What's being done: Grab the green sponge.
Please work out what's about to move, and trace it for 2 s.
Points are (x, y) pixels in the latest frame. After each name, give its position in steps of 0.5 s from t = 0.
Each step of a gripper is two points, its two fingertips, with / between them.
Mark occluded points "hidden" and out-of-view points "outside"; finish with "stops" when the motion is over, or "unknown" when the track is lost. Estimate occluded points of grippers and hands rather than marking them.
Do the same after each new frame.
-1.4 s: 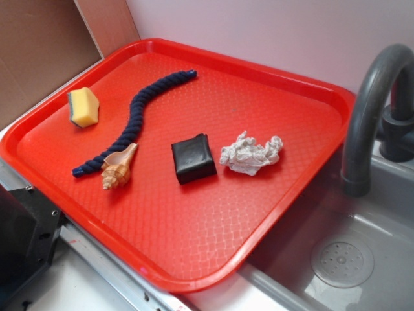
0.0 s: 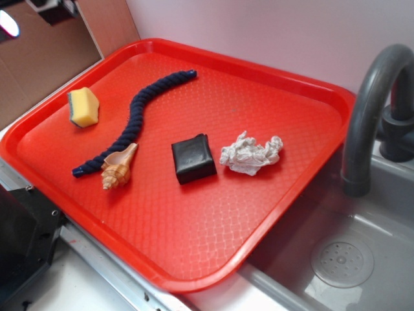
yellow and green sponge: (83, 108) (83, 108) (83, 108) (74, 113) (67, 117)
robot's right gripper: (14, 33)/(61, 17) (49, 72)/(93, 61) (58, 101)/(99, 94) (62, 117)/(93, 110) (64, 98)/(84, 94)

